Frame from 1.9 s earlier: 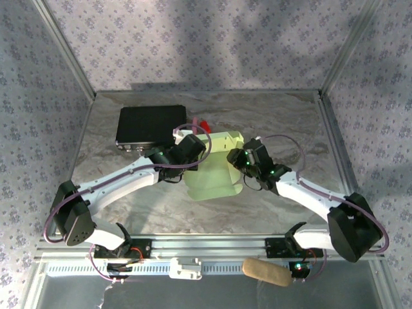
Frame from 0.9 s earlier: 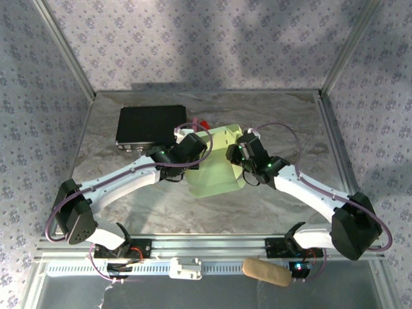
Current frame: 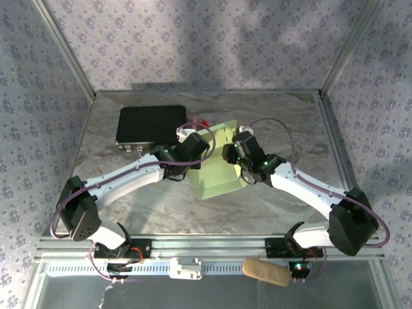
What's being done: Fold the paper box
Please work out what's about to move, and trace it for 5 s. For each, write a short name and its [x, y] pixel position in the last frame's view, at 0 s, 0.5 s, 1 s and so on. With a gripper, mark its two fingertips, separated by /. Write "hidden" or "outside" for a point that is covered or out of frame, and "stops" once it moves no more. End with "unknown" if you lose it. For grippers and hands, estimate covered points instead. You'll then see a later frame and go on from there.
light green paper box: [216, 160] [217, 159] [216, 163] [213, 164] [210, 164] [207, 163] [206, 162] [207, 162] [209, 161] [212, 161] [215, 160]
robot's right gripper: [226, 149]/[233, 150] [231, 147]/[242, 149] [232, 147]/[243, 152] [265, 136]/[271, 139] [246, 145]/[250, 144] [235, 150]/[239, 148] [228, 151]/[234, 148] [227, 149]/[233, 147] [228, 146]/[229, 146] [229, 145]/[231, 144] [230, 141]/[234, 140]

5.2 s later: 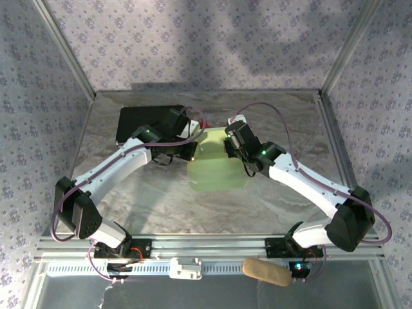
robot's right gripper: [230, 140]/[235, 139] [234, 138]/[234, 137] [232, 138]/[237, 137] [231, 149]/[240, 147] [234, 148]/[237, 148] [234, 146]/[236, 146] [225, 143]/[239, 141] [232, 140]/[239, 139] [235, 138]/[237, 138] [228, 142]/[239, 141] [233, 146]/[236, 146]

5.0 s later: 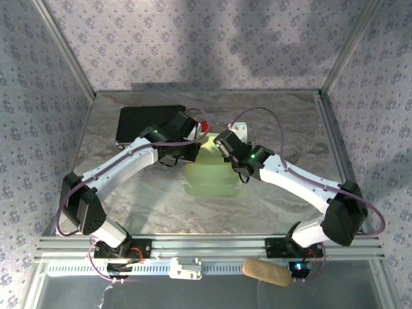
robot's left gripper: [194, 153]/[194, 153] [191, 155]/[201, 157] [185, 147]/[194, 150] [191, 148]/[198, 150] [193, 146]/[193, 147] [188, 145]/[201, 149] [182, 153]/[193, 156] [188, 156]/[193, 158] [191, 155]/[191, 155] [183, 148]/[196, 151] [188, 146]/[191, 147]

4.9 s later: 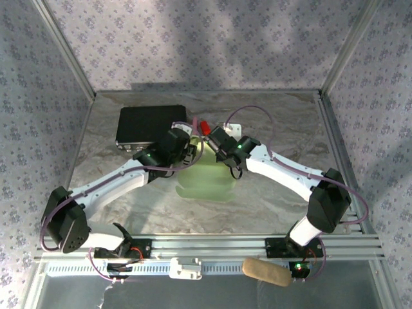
robot's left gripper: [184, 146]/[192, 148] [190, 145]/[191, 146] [189, 144]/[192, 145] [188, 143]/[192, 144] [189, 143]/[190, 143] [186, 144]/[186, 144] [178, 144]/[188, 146] [177, 147]/[190, 149] [177, 154]/[186, 157] stops

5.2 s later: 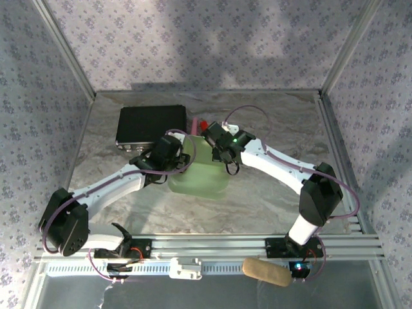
light green paper box: [200, 167] [198, 171] [202, 167] [206, 165] [207, 164] [206, 164] [204, 164] [202, 164] [204, 162] stops
robot's left gripper: [176, 155]/[185, 158] [185, 156]/[185, 156] [170, 151]/[186, 153] [163, 167]/[179, 163] [173, 173]/[188, 170] [181, 142]/[198, 150] [185, 136]/[198, 145] [190, 137]/[196, 142] [193, 137]/[193, 138] [191, 133]/[205, 141] [171, 163]/[186, 160]
robot's right gripper: [225, 153]/[226, 153] [225, 153]/[226, 153] [226, 153]/[228, 153] [232, 157]/[233, 157] [233, 157]/[234, 158] [231, 158]/[232, 158] [228, 157]/[229, 158] [227, 158]/[228, 158] [226, 157]/[227, 157] [227, 157]/[228, 157] [234, 163]/[234, 164]

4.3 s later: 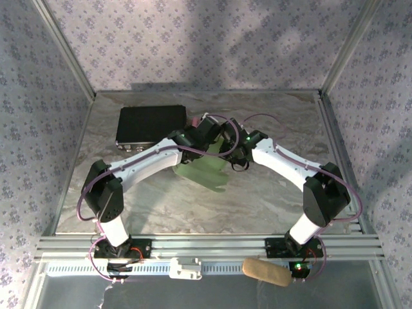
light green paper box: [205, 161] [206, 161] [207, 162] [207, 163] [205, 166] [202, 167] [203, 178] stops
robot's left gripper: [190, 132]/[200, 139] [176, 141]/[191, 142] [180, 177]/[195, 172] [195, 179]/[198, 178] [192, 170]/[192, 170] [193, 154]/[193, 154] [201, 161]/[201, 164] [198, 143]/[204, 154] [167, 190]/[177, 194] [181, 191]/[190, 193] [181, 187]/[191, 190]
robot's right gripper: [227, 156]/[228, 157] [230, 159]/[231, 159] [234, 164]/[235, 164] [235, 166]/[236, 167] [231, 159]/[242, 167] [237, 147]/[247, 148] [238, 159]/[247, 159] [235, 161]/[245, 160] [230, 170]/[241, 168] [226, 188]/[236, 187] [225, 195]/[232, 195]

